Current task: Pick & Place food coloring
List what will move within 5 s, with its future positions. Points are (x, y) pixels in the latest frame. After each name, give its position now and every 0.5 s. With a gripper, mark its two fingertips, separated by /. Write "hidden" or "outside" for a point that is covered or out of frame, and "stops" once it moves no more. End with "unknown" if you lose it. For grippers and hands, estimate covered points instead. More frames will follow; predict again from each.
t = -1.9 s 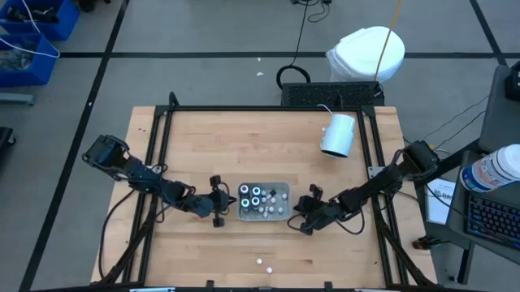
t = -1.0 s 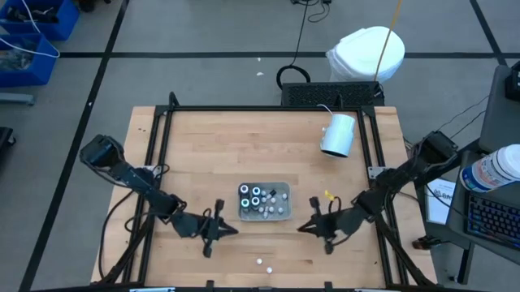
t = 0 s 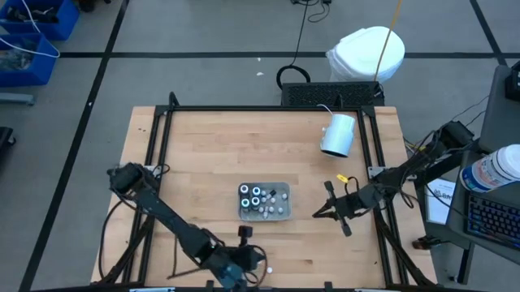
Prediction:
robot's left gripper: (265, 257)/(265, 258) (261, 260)/(259, 274) (263, 255)/(261, 275) (262, 255)/(260, 269) (263, 253)/(261, 267) (263, 254)/(261, 268) (264, 254)/(261, 268) (263, 256)/(261, 269) (262, 261)/(261, 264) (259, 255)/(258, 259) (243, 242)/(242, 245)
robot's right gripper: (312, 215)/(312, 215) (313, 216)/(313, 216) (313, 216)/(313, 216) (313, 216)/(313, 216) (313, 216)/(313, 216) (317, 208)/(317, 208) (322, 202)/(322, 202) stops

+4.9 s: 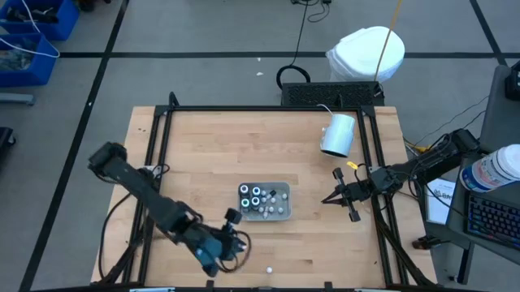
small white-capped food coloring bottle: hidden (231, 217) (246, 204) (265, 198) (281, 195) hidden hidden hidden hidden hidden hidden
robot's left gripper: (247, 246)/(245, 249) (231, 216)/(230, 220) (240, 195)/(240, 199) (267, 199)/(266, 204) (282, 192)/(282, 196) (284, 192)/(285, 195) (283, 190)/(284, 193) (282, 190)/(282, 194) (282, 186)/(283, 189) (282, 191)/(282, 194) (282, 191)/(281, 194)

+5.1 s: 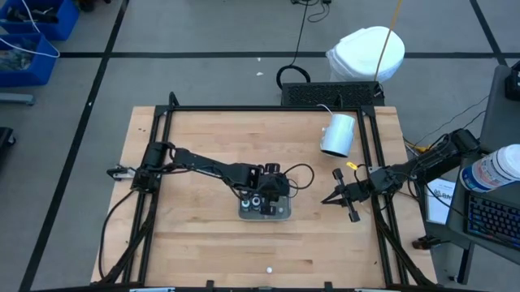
robot's left gripper: (282, 190)/(281, 193) (281, 192)/(281, 195) (282, 193)/(282, 197) (282, 190)/(281, 198) (266, 183)/(265, 193) (237, 197)/(237, 198) (221, 183)/(221, 183) (204, 178)/(204, 178) (207, 170)/(207, 170) (205, 155)/(206, 157) (206, 155)/(207, 157)
robot's right gripper: (321, 202)/(321, 202) (321, 202)/(321, 202) (321, 202)/(321, 202) (321, 202)/(321, 202) (321, 202)/(321, 202) (321, 202)/(321, 202) (321, 203)/(321, 203) (322, 203)/(322, 203) (322, 202)/(322, 202) (320, 193)/(320, 193) (318, 186)/(318, 185)

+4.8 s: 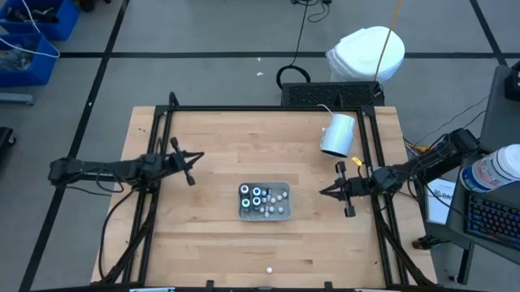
robot's right gripper: (320, 193)/(320, 193) (318, 183)/(318, 183) (307, 198)/(307, 198) (300, 223)/(300, 223) (279, 238)/(278, 232) (266, 266)/(263, 253) (265, 279)/(262, 265) (266, 278)/(264, 264) (266, 273)/(264, 262) (268, 272)/(266, 264) (267, 270)/(267, 266)

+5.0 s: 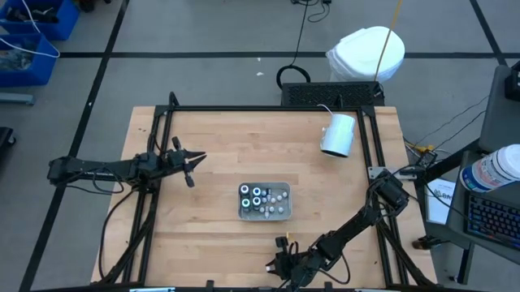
small white-capped food coloring bottle: (269, 268) (269, 255) (269, 242) (271, 230) (274, 220) (270, 206) (278, 197) (283, 191) (281, 190) (278, 189) (275, 194)
robot's right gripper: (267, 270)/(267, 266) (264, 263)/(263, 259) (266, 243)/(267, 239) (270, 230)/(270, 226) (272, 220)/(273, 216) (268, 203)/(270, 200) (279, 190)/(280, 187) (281, 191)/(282, 187) (279, 189)/(280, 186) (275, 189)/(276, 185) (273, 194)/(274, 191)

